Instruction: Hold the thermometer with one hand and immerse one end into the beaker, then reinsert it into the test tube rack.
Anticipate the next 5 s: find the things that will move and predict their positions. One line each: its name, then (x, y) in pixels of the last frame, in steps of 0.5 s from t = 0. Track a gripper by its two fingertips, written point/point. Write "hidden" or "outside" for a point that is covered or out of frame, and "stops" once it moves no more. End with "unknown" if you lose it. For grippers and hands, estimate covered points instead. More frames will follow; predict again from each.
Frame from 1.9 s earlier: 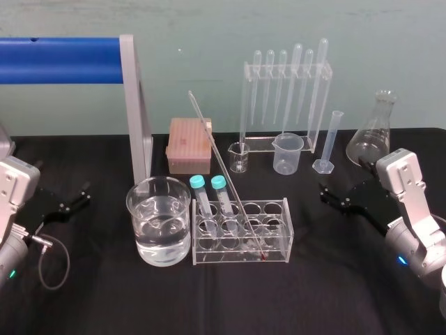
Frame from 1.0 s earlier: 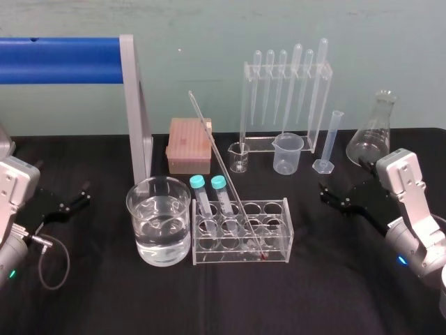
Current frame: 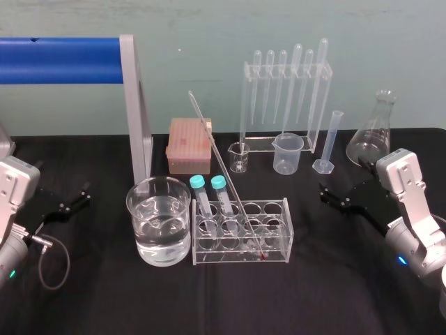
glass thermometer with red tip: (226, 175) (226, 175) (226, 175) (226, 175) (226, 175) (226, 175) (227, 171) (227, 153) (233, 134) (241, 50) (245, 33)
robot's right gripper: (320, 179)/(358, 158) (293, 151)/(326, 136) (215, 143)/(241, 120) (184, 149)/(211, 125) (182, 149)/(209, 125) (188, 143)/(203, 129) (197, 138)/(200, 135) (200, 118)/(203, 116) (213, 92)/(215, 90) outside outside

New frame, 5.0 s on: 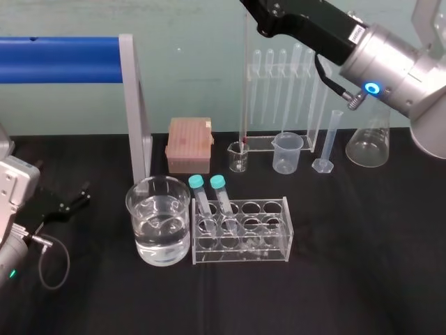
glass thermometer with red tip: (245, 33) (193, 70) (140, 106) (134, 138) (138, 161) (140, 166) (142, 167) (143, 167) (143, 168) stops
robot's right gripper: outside outside (103, 74)/(105, 72) (107, 103)/(109, 101) (114, 123)/(115, 121) (114, 129)/(115, 127) (115, 130)/(117, 128) (116, 131)/(118, 128) (116, 132)/(117, 129) (117, 135)/(119, 132) (118, 135)/(119, 132)

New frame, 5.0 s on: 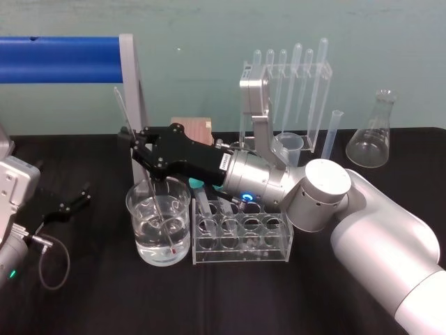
glass thermometer with red tip: (145, 170) (144, 170) (144, 172) (144, 172) (144, 173) (144, 173) (146, 172) (143, 137) (190, 33) (264, 89) (254, 112)
robot's right gripper: (118, 135)/(119, 132) (117, 135)/(118, 133) (117, 137)/(118, 135) (116, 139)/(118, 136) (116, 139)/(117, 136) (117, 138)/(119, 135) (119, 137)/(121, 134) (120, 106)/(121, 104) outside (249, 33)/(251, 31) (235, 79)/(237, 77)

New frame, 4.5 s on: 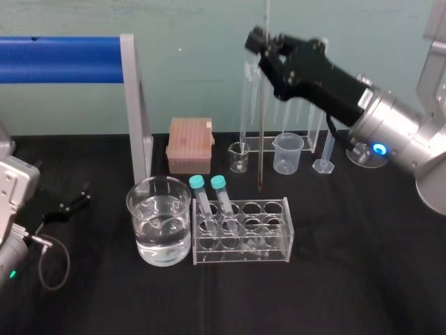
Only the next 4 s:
glass thermometer with red tip: (264, 89) (254, 112) (244, 135) (237, 153) (235, 164) (231, 173) (225, 177) stops
robot's right gripper: (249, 33)/(251, 31) (235, 79)/(237, 77) (223, 95)/(225, 93) (215, 123)/(217, 121) (213, 132)/(215, 130) (209, 134)/(216, 126) (201, 140)/(221, 119) (263, 97)/(300, 83) (282, 148)/(317, 138)

